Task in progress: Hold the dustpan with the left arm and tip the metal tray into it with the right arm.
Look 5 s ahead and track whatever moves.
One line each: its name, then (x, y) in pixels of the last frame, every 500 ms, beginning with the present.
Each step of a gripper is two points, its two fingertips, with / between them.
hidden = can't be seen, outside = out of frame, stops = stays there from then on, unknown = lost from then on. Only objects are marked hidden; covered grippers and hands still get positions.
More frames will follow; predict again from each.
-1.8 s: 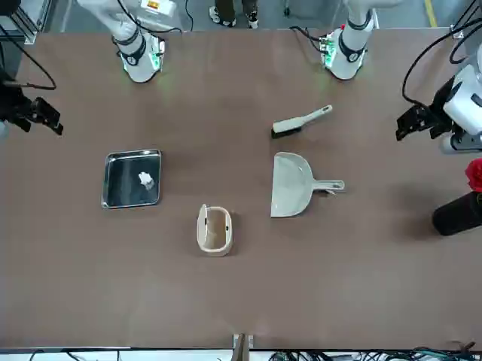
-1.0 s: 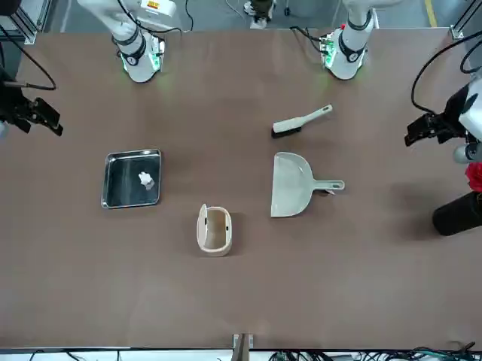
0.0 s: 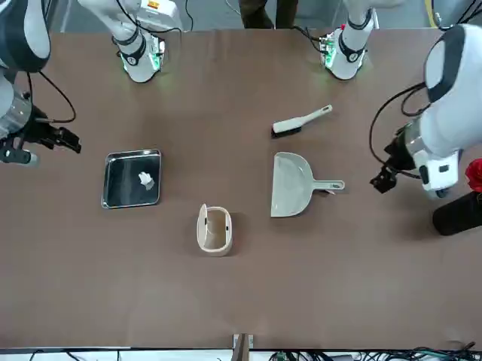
metal tray: (132, 179) (132, 179) (132, 179) (132, 179) (132, 179) (132, 179) (132, 179) (132, 178) (133, 169) (135, 160) (140, 152)
pale green dustpan: (296, 185) (296, 185) (296, 185) (296, 185) (296, 185) (296, 184) (296, 183) (296, 182) (280, 174) (264, 167) (249, 161)
crumpled white paper: (145, 179) (145, 179) (145, 179) (145, 179) (145, 179) (146, 179) (146, 179) (147, 178) (151, 170) (155, 163) (162, 156)
left gripper: (79, 153)/(81, 146) (83, 164)/(84, 157) (96, 183)/(97, 178) (104, 187)/(105, 179) (106, 187)/(106, 181) (105, 186)/(105, 181) (105, 185)/(105, 181) (104, 184)/(104, 180) (103, 176)/(103, 172) (101, 168)/(101, 164) (105, 158)/(105, 154)
right gripper: (380, 193)/(371, 183) (361, 208)/(352, 198) (349, 216)/(342, 207) (336, 211)/(331, 202) (328, 200)/(328, 187) (329, 198)/(329, 185) (330, 196)/(329, 184) (331, 193)/(330, 182) (315, 185)/(314, 173) (299, 177)/(299, 164) (285, 170)/(284, 157)

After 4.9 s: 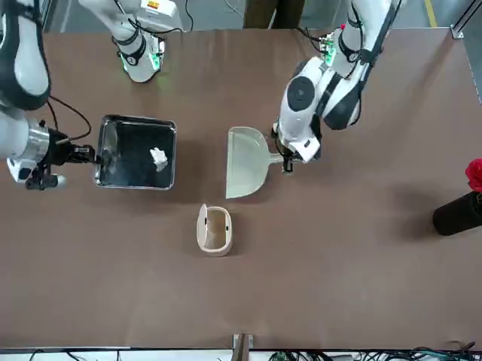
metal tray: (136, 153) (156, 147) (176, 141) (187, 142) (187, 153) (189, 153) (190, 152) (188, 153) (181, 152) (165, 150) (134, 157)
pale green dustpan: (251, 161) (242, 160) (232, 160) (227, 159) (226, 159) (226, 159) (226, 159) (227, 158) (232, 161) (240, 164) (250, 162)
crumpled white paper: (158, 156) (179, 154) (200, 151) (212, 150) (209, 152) (206, 148) (213, 157) (219, 165) (225, 170) (233, 173) (243, 172)
left gripper: (100, 161)/(100, 157) (126, 145)/(127, 141) (152, 129)/(153, 124) (169, 121)/(171, 117) (172, 127)/(175, 124) (172, 121)/(175, 119) (171, 119)/(174, 117) (168, 122)/(171, 120) (163, 128)/(166, 125) (143, 131)/(145, 127) (99, 145)/(100, 141)
right gripper: (287, 170)/(286, 157) (277, 168)/(276, 156) (267, 166)/(266, 154) (261, 165)/(260, 153) (261, 165)/(260, 153) (261, 166)/(260, 153) (261, 166)/(260, 153) (262, 166)/(261, 153) (268, 170)/(267, 157) (278, 177)/(278, 163) (289, 178)/(289, 164)

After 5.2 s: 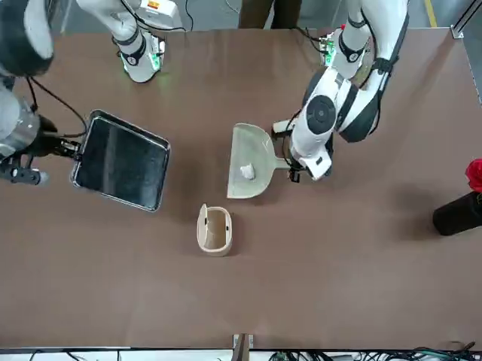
metal tray: (121, 161) (114, 162) (125, 169) (131, 174) (135, 176) stops
pale green dustpan: (255, 162) (266, 175) (271, 187) (270, 200) (253, 214) (249, 234) (250, 256) (243, 255) (240, 254) (236, 253) (233, 252)
crumpled white paper: (248, 171) (258, 185) (262, 198) (261, 211) (244, 222) (240, 232) (242, 233) (235, 233) (233, 233) stops
left gripper: (81, 154)/(82, 150) (80, 165)/(81, 162) (94, 176)/(94, 172) (103, 182)/(103, 179) (108, 185)/(108, 180) (104, 185)/(104, 178) (75, 173)/(76, 166) (62, 150)/(64, 142) (58, 142)/(60, 135) (54, 135)/(56, 127) (51, 130)/(54, 123)
right gripper: (294, 179)/(294, 164) (310, 190)/(310, 174) (320, 199)/(319, 185) (321, 209)/(320, 196) (299, 220)/(299, 209) (296, 236)/(297, 224) (298, 250)/(298, 237) (288, 249)/(286, 237) (283, 248)/(280, 236) (278, 247)/(275, 236) (274, 245)/(270, 235)

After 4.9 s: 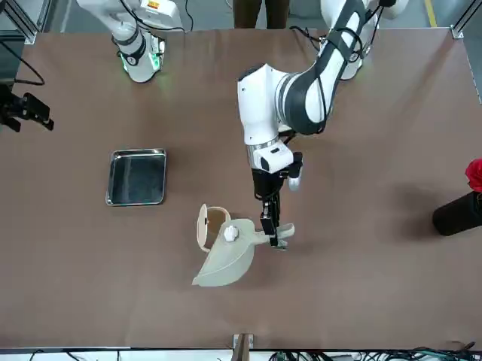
pale green dustpan: (233, 253) (230, 249) (230, 246) (230, 243) (229, 243) (228, 243) (228, 243) (229, 242) (231, 244) (230, 246) (227, 248)
crumpled white paper: (231, 233) (229, 229) (231, 226) (232, 224) (230, 224) (228, 223) (229, 223) (231, 223) (233, 225) (229, 226) (220, 226)
right gripper: (275, 246)/(271, 235) (269, 244)/(266, 232) (268, 241)/(264, 230) (267, 239)/(264, 229) (266, 239)/(263, 228) (265, 238)/(262, 228) (265, 238)/(262, 228) (264, 238)/(262, 228) (266, 240)/(264, 229) (265, 241)/(262, 230) (262, 241)/(259, 230)

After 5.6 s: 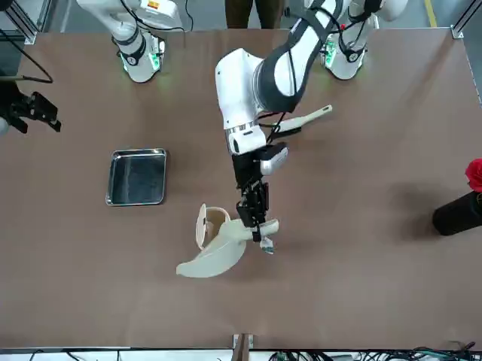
pale green dustpan: (223, 250) (246, 251) (276, 219) (299, 182) (299, 184) (298, 186) (295, 187) stops
left gripper: (59, 132)/(61, 124) (58, 131)/(60, 123) (58, 131)/(60, 123) (58, 131)/(60, 123) (59, 131)/(61, 123) (59, 131)/(62, 123) (60, 132)/(63, 124) (60, 132)/(63, 124) (51, 132)/(54, 124) (46, 132)/(49, 125) (43, 135)/(46, 127)
right gripper: (258, 241)/(255, 230) (291, 241)/(289, 230) (320, 211)/(319, 200) (342, 188)/(342, 176) (341, 192)/(339, 179) (339, 196)/(337, 182) (334, 197)/(333, 183) (333, 199)/(331, 186) (339, 207)/(333, 199) (363, 208)/(354, 199) (393, 190)/(383, 182)

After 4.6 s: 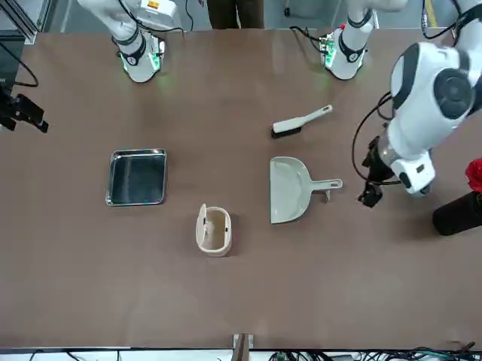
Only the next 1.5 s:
right gripper: (369, 208)/(359, 199) (399, 186)/(389, 178) (393, 159)/(387, 151) (389, 143)/(386, 135)

